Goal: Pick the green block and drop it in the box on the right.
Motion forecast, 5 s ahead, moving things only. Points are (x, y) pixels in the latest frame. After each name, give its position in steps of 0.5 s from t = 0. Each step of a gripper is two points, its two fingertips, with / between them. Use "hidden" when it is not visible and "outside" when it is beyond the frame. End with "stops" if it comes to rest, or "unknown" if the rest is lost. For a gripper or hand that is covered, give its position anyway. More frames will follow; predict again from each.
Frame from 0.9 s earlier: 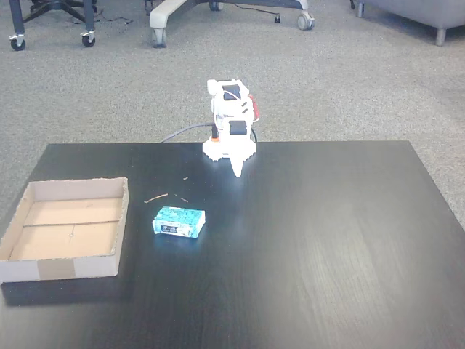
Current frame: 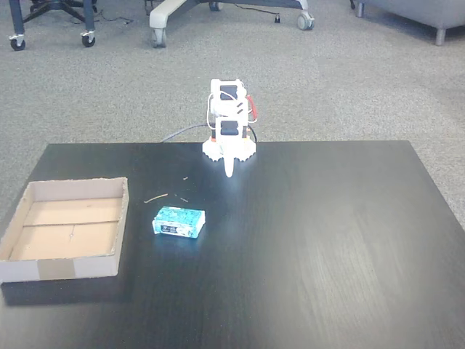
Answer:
teal green tissue pack: (179, 222) (179, 222) (179, 222) (181, 218) (149, 187) (84, 183) (66, 225) (64, 228) stops
white robot gripper: (229, 177)/(229, 175) (182, 190)/(199, 193) (158, 211)/(184, 206) (171, 220)/(186, 210) (142, 194)/(156, 186) (68, 163)/(100, 172) (157, 160)/(172, 169) (237, 165)/(236, 165) (242, 175)/(241, 174) stops

